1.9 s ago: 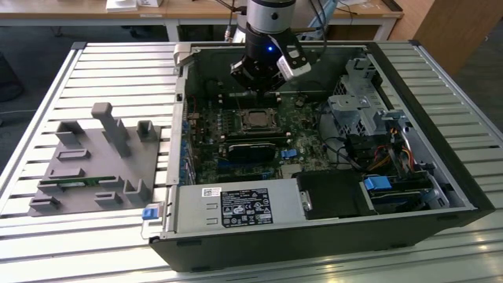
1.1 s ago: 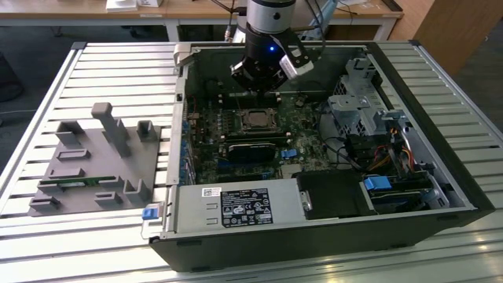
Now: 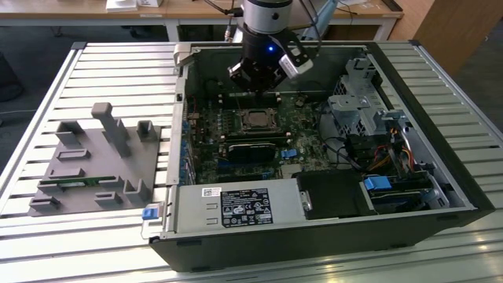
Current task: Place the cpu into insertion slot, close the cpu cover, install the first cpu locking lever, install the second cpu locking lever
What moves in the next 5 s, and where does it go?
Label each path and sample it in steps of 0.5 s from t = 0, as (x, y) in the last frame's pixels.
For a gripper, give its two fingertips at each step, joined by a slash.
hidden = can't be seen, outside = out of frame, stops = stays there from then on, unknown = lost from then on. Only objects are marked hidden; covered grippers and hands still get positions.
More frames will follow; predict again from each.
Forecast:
gripper: (257, 107)/(256, 107) (254, 107)/(254, 107) (253, 107)/(252, 107) (251, 107)/(250, 107) (251, 107)/(251, 107) (251, 107)/(250, 107) (250, 107)/(249, 107) (249, 106)/(249, 106) (248, 106)/(248, 106) (246, 106)/(245, 106) (243, 107)/(243, 107)

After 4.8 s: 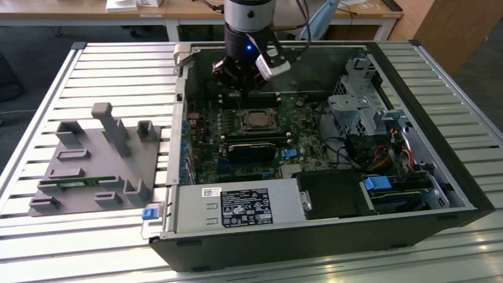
gripper: (244, 107)/(244, 107) (243, 107)/(242, 107) (241, 107)/(241, 107) (240, 107)/(239, 107) (239, 107)/(239, 107) (238, 107)/(238, 107) (235, 107)/(235, 107) (233, 106)/(232, 106) (232, 105)/(231, 105) stops

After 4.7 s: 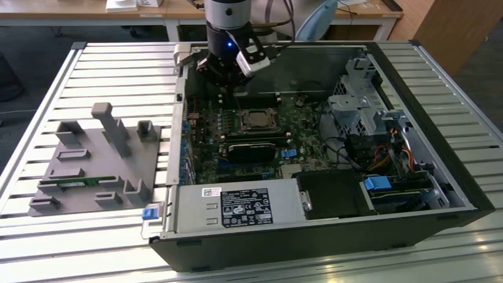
metal cpu locking lever: (237, 101) (237, 101) (237, 101) (237, 101) (237, 101) (237, 101) (238, 100) (239, 100) (240, 100) (243, 100) (250, 103)
gripper: (231, 103)/(230, 103) (230, 102)/(229, 102) (230, 102)/(229, 102) (229, 102)/(229, 102) (229, 102)/(229, 102) (229, 102)/(229, 102) (229, 100)/(229, 100) (233, 100)/(232, 100) (237, 100)/(236, 100) (240, 99)/(239, 99) (243, 99)/(242, 99)

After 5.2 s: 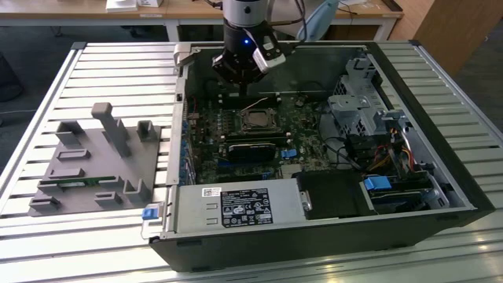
gripper: (243, 99)/(243, 99) (244, 99)/(244, 99) (245, 99)/(245, 99) (246, 99)/(246, 99) (247, 99)/(247, 99) (248, 99)/(247, 99) (249, 100)/(248, 100) (250, 101)/(249, 101) stops

